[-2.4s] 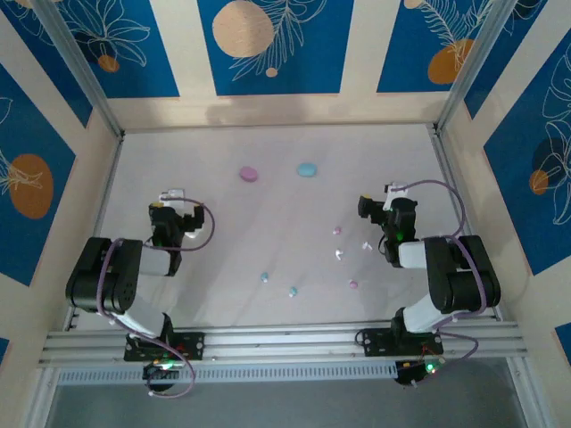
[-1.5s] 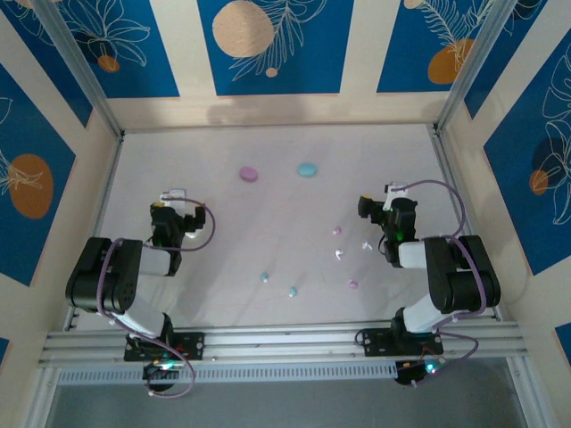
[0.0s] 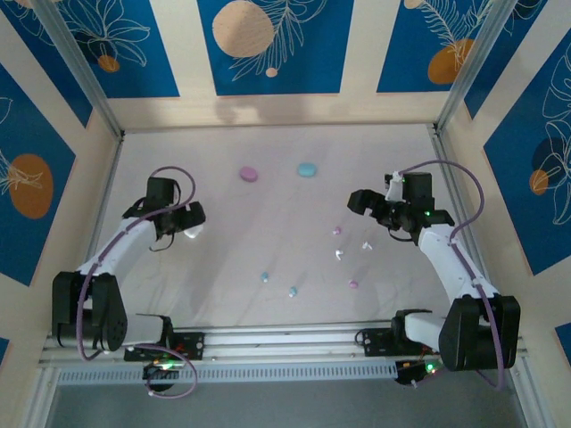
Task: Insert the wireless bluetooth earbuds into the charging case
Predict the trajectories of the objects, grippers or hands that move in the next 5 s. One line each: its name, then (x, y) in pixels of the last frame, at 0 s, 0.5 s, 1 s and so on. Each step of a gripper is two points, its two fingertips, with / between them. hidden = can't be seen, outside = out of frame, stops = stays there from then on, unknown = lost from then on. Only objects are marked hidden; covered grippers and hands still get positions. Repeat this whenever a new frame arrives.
white charging case: (194, 229) (194, 229) (194, 229) (205, 230) (234, 232) (262, 234) (279, 235) (279, 235) (279, 235) (279, 231) (280, 221)
robot's left gripper: (168, 226)/(198, 215) (167, 237)/(194, 221) (180, 234)/(206, 218) (186, 233)/(205, 220) (204, 229)/(220, 222) (270, 230)/(288, 233) (253, 207)/(285, 213) (201, 216)/(231, 208) (195, 217)/(225, 207) (194, 218)/(224, 208) (201, 215)/(228, 206)
robot's right gripper: (351, 202)/(374, 212) (350, 209)/(373, 222) (348, 209)/(371, 224) (347, 212)/(370, 227) (346, 212)/(369, 228) (347, 213)/(370, 228) (327, 210)/(347, 208) (298, 237)/(303, 221) (288, 243)/(290, 226) (283, 246)/(283, 229) (284, 244)/(285, 232)

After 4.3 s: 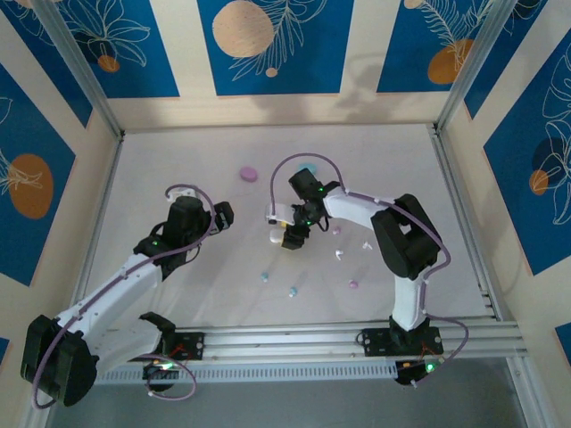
white charging case: (279, 235) (280, 225) (280, 215) (291, 199) stops
robot's left gripper: (195, 217)/(224, 207) (195, 217)/(224, 207) (227, 205)/(248, 203) (273, 190)/(283, 196) (288, 197)/(297, 204) (292, 201)/(297, 206) stops
robot's right gripper: (283, 244)/(283, 226) (282, 244)/(283, 232) (285, 223)/(287, 210) (296, 207)/(299, 193) stops

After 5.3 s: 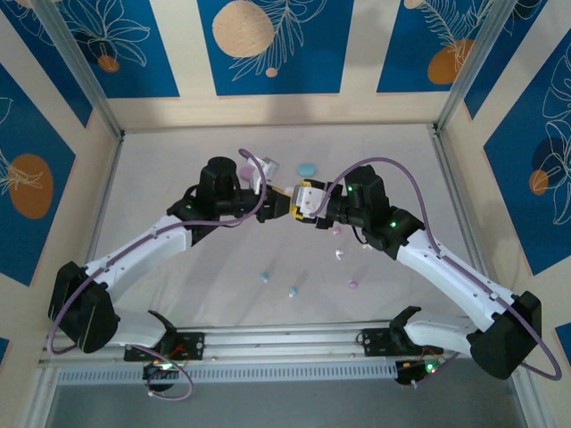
white charging case: (292, 195) (284, 191) (283, 180) (285, 182) (287, 184) (287, 185) (288, 184) (289, 184) (285, 182) stops
robot's left gripper: (295, 200)/(297, 202) (285, 192)/(288, 197) (285, 181)/(288, 186) (287, 182)/(290, 188) (290, 186)/(292, 192) (290, 186)/(293, 192) (291, 186)/(293, 192) (293, 189)/(296, 195) (287, 184)/(290, 191) stops
robot's right gripper: (294, 207)/(298, 190) (315, 181)/(330, 161) (299, 184)/(306, 176) (290, 184)/(299, 179) (294, 171)/(305, 167) (295, 181)/(305, 174) (292, 189)/(302, 180) (293, 175)/(305, 168) (315, 166)/(332, 156) (365, 212)/(374, 220) (339, 240)/(352, 242)

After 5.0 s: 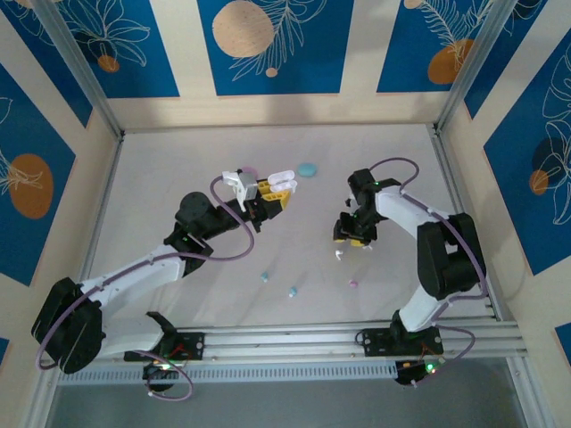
white charging case: (283, 182) (282, 182) (282, 182) (282, 182) (282, 182) (282, 183) (282, 182) (294, 186) (300, 184) stops
white earbud: (339, 254) (339, 254) (339, 254) (340, 254) (340, 254) (340, 254) (337, 233) hidden hidden hidden hidden
robot's left gripper: (285, 187)/(288, 192) (285, 187)/(288, 193) (285, 187)/(288, 193) (285, 187)/(288, 193) (285, 187)/(288, 193) (285, 188)/(288, 193) (285, 188)/(288, 193) (297, 192)/(301, 197) (302, 187)/(306, 192) stops
robot's right gripper: (339, 240)/(352, 243) (335, 247)/(348, 248) (335, 251)/(346, 251) (336, 252)/(345, 252) (335, 252)/(345, 252) (336, 252)/(345, 252) (335, 232)/(343, 232) (324, 174)/(331, 174) (292, 181)/(298, 180) stops

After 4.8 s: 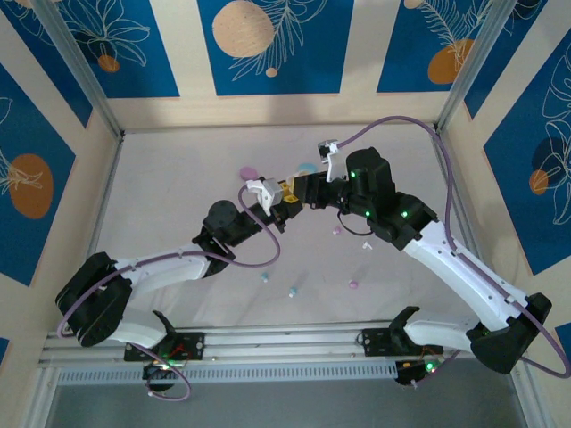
robot's right gripper: (292, 182)/(299, 180) (290, 181)/(297, 179) (290, 184)/(298, 181) (290, 184)/(300, 181) (292, 182)/(304, 179) (344, 156)/(362, 155) (368, 217)/(381, 227) (359, 230)/(374, 239) (356, 237)/(372, 244) (352, 241)/(367, 247) (355, 238)/(370, 241)

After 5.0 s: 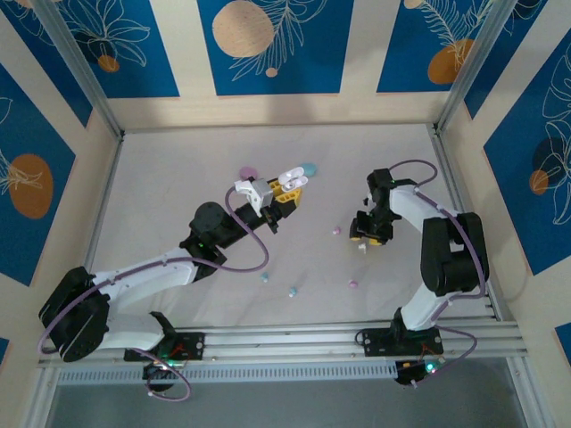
robot's right gripper: (355, 239)/(370, 242) (355, 241)/(368, 243) (355, 244)/(366, 244) (357, 244)/(366, 244) (356, 243)/(367, 244) (355, 245)/(366, 245) (356, 245)/(365, 245) (357, 243)/(364, 243) (343, 184)/(352, 183) (313, 168)/(321, 165) (306, 171)/(314, 167)

